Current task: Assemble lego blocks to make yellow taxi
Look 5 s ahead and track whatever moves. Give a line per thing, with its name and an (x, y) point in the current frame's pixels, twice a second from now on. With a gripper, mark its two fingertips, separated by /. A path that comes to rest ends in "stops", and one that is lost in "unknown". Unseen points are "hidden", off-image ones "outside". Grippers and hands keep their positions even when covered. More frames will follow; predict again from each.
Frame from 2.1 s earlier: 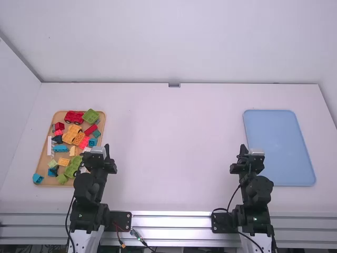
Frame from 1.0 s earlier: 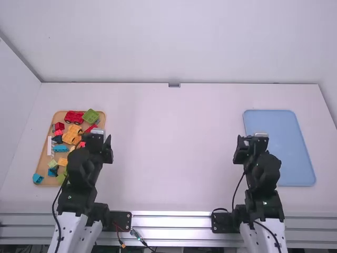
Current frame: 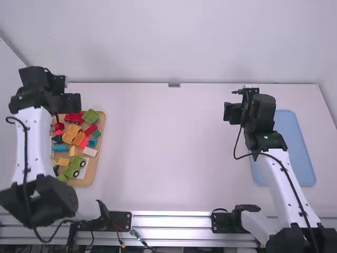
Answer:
blue square brick: (93, 142) (93, 142) (93, 142) (93, 142) (93, 142) (93, 142) (94, 144) (94, 147) (93, 151) stops
robot's left gripper: (56, 104)/(79, 103) (50, 112)/(73, 115) (50, 125)/(70, 128) (62, 134)/(75, 138) (63, 136)/(73, 139) (64, 137)/(75, 141) (64, 136)/(78, 140) (63, 137)/(80, 141) (64, 141)/(80, 144) (66, 141)/(76, 143) (66, 139)/(76, 141)
robot's right gripper: (225, 103)/(247, 101) (215, 99)/(238, 96) (211, 98)/(235, 95) stops

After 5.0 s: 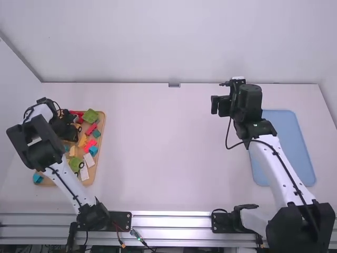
yellow wheeled car base: (72, 131) (72, 123) (97, 109) (133, 120) (149, 134) (166, 148) (169, 152) (171, 154) (170, 154) stops
robot's left gripper: (66, 139)/(76, 141) (67, 129)/(78, 131) (89, 113)/(98, 119) (124, 120)/(130, 129) (146, 135)/(148, 146) (159, 144)/(159, 155) (165, 148)/(164, 159) (165, 151)/(165, 162) (163, 149)/(164, 159) (162, 148)/(163, 159) (159, 146)/(161, 165)

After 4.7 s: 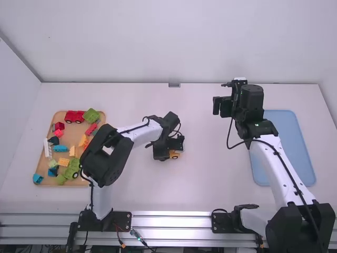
robot's left gripper: (162, 148)/(163, 159) (160, 145)/(160, 164) (159, 124)/(160, 146) (91, 106)/(115, 111) (56, 140)/(76, 124) (55, 149)/(71, 132) (53, 164)/(65, 145) (59, 164)/(68, 151) (62, 166)/(69, 154) (60, 168)/(68, 156) (62, 170)/(70, 157)
robot's right gripper: (214, 98)/(237, 96) (213, 98)/(237, 96) (213, 98)/(237, 96) (214, 93)/(238, 91) (210, 97)/(233, 93) (204, 100)/(227, 93) stops

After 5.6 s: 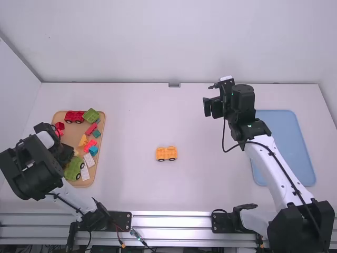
yellow curved brick: (63, 164) (63, 163) (58, 151) (111, 104) (152, 112) (162, 115) (162, 115) (162, 115) (162, 115) (168, 108) (176, 106)
robot's left gripper: (64, 168)/(69, 160) (65, 167)/(69, 161) (56, 155)/(60, 150) (108, 108)/(114, 107) (158, 111)/(162, 115) (164, 116)/(166, 121) (164, 117)/(166, 122) (164, 117)/(166, 121) (164, 117)/(166, 122) (162, 114)/(167, 129) (154, 114)/(165, 127)
robot's right gripper: (203, 99)/(226, 92) (203, 99)/(226, 92) (200, 97)/(223, 90) (176, 101)/(189, 89) (172, 113)/(171, 99) (167, 119)/(164, 108) (166, 119)/(162, 110) (163, 119)/(161, 113) (163, 118)/(161, 114) (164, 113)/(163, 108) (173, 102)/(176, 100)

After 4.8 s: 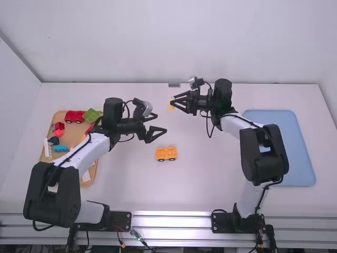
yellow curved brick: (172, 104) (183, 114) (194, 128) (197, 142) (194, 150) (195, 150) (192, 149) stops
robot's left gripper: (157, 116)/(166, 130) (145, 107)/(160, 119) (134, 98)/(152, 106) (129, 99)/(149, 106) stops
robot's right gripper: (171, 103)/(172, 99) (178, 108)/(183, 106) (191, 122)/(197, 121) (191, 138)/(198, 138) (192, 144)/(198, 146) (197, 145)/(199, 151) (194, 145)/(196, 151) (193, 148)/(194, 154) (193, 142)/(197, 160) (192, 138)/(201, 156) (190, 103)/(211, 106)

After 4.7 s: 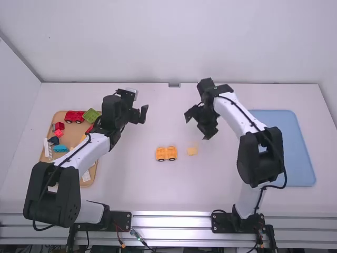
robot's left gripper: (127, 100)/(147, 106) (127, 100)/(147, 106) (145, 109)/(158, 124) (156, 121)/(161, 142) (159, 124)/(161, 146) (158, 128)/(163, 149) (162, 134)/(165, 154) (163, 135)/(165, 155) (163, 136)/(165, 155) (163, 136)/(165, 156) (164, 140)/(166, 159)
robot's right gripper: (188, 122)/(203, 138) (200, 101)/(220, 94) (195, 98)/(207, 81) (194, 131)/(189, 110) (192, 146)/(188, 125) (189, 149)/(189, 129) (189, 158)/(189, 138) (189, 160)/(189, 142) (190, 155)/(189, 145) stops

